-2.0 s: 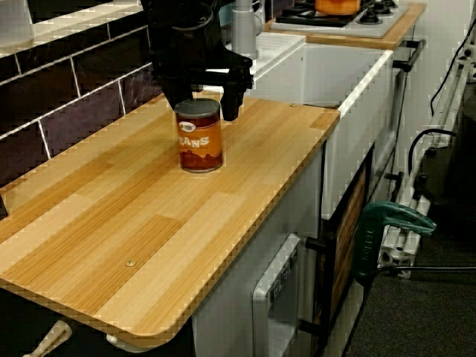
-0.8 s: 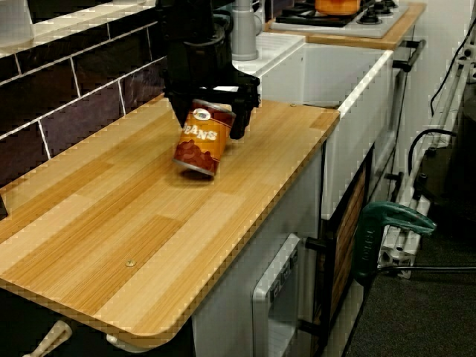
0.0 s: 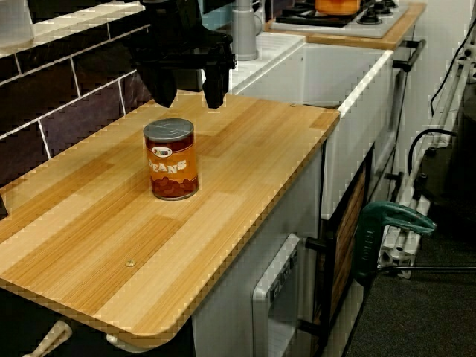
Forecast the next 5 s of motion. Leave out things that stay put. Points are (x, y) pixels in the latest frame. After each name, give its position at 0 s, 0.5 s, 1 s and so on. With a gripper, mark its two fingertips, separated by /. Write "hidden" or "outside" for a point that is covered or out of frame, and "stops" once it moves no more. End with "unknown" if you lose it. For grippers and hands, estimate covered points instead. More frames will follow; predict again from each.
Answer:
orange can of beans: (171, 159) (163, 162) (156, 164) (152, 165) (152, 165) (152, 165) (152, 165) (156, 163) (169, 156) (195, 143) (220, 131)
black robot gripper: (167, 105)/(214, 106) (137, 119)/(188, 122) (108, 134)/(162, 137) (72, 154)/(134, 151) (31, 178)/(105, 163) (45, 200)/(113, 178) (59, 221)/(122, 194) (67, 216)/(124, 187) (82, 194)/(134, 168) (113, 176)/(162, 152) (145, 158)/(190, 136)

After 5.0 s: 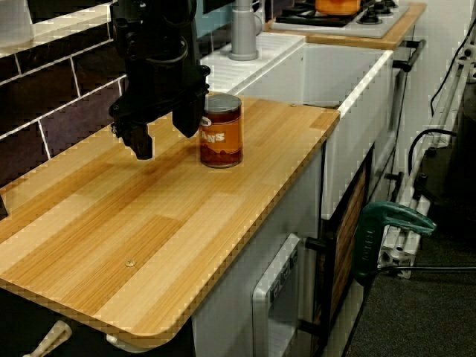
orange can of beans: (220, 131) (220, 131) (220, 131) (221, 130) (223, 125) (226, 120) (233, 113) (241, 106) (246, 102) stops
black robot gripper: (145, 158)/(190, 136) (155, 159)/(204, 141) (165, 160)/(218, 146) (176, 159)/(232, 148) (187, 149)/(241, 139) (199, 139)/(251, 130) (207, 129)/(257, 121) (214, 120)/(263, 112) (210, 112)/(260, 103) (202, 99)/(253, 90) (202, 82)/(253, 73)

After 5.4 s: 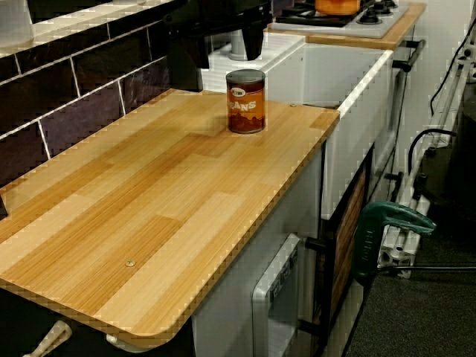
orange can of beans: (246, 102) (246, 102) (246, 102) (246, 102) (247, 103) (249, 104) (251, 106) (235, 118) (218, 131) (198, 140) (178, 150)
black robot gripper: (202, 68)/(253, 59) (223, 61)/(271, 54) (235, 60)/(281, 56) (236, 68)/(280, 67) (235, 77)/(279, 78) (234, 88)/(279, 90) (234, 99)/(278, 102) (213, 100)/(261, 103) (193, 102)/(245, 103) (173, 110)/(225, 111) (152, 118)/(206, 118)

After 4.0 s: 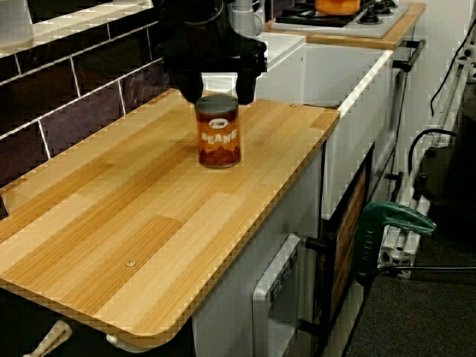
orange can of beans: (218, 131) (198, 140) (178, 150) (164, 157) (162, 158) (163, 158) (164, 158) (164, 158) (164, 158) (164, 158) (185, 144)
black robot gripper: (193, 102)/(245, 103) (173, 110)/(225, 111) (152, 118)/(206, 118) (132, 127)/(187, 124) (101, 144)/(160, 135) (67, 163)/(131, 148) (33, 182)/(102, 161) (66, 208)/(133, 187) (70, 212)/(134, 195) (73, 216)/(136, 203) (103, 196)/(160, 184)

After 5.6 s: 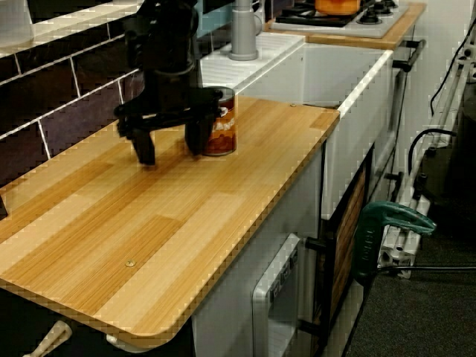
orange can of beans: (215, 121) (228, 112) (236, 106) (236, 106) (236, 106) (236, 106) (236, 106) (236, 106) (236, 106) (226, 111) (217, 115)
black robot gripper: (148, 164)/(196, 154) (173, 152)/(218, 143) (189, 138)/(233, 129) (191, 120)/(239, 111) (194, 102)/(245, 93) (211, 79)/(262, 73) (222, 67)/(272, 64) (223, 72)/(270, 71) (224, 77)/(269, 77) (211, 88)/(257, 89) (198, 100)/(245, 100)

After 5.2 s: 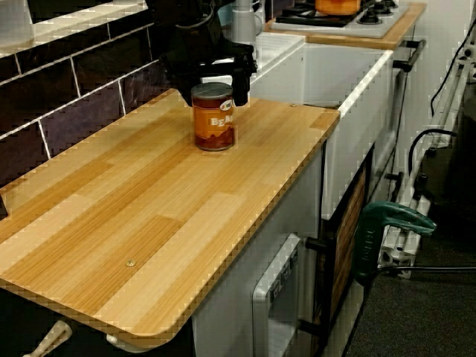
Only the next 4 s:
orange can of beans: (213, 117) (202, 127) (191, 138) (180, 149) (173, 156) stops
black robot gripper: (193, 104)/(240, 105) (182, 106)/(229, 104) (168, 112)/(218, 110) (154, 119)/(207, 117) (139, 124)/(193, 122) (121, 128)/(176, 123) (104, 131)/(158, 124) (103, 152)/(157, 145) (114, 185)/(168, 178)

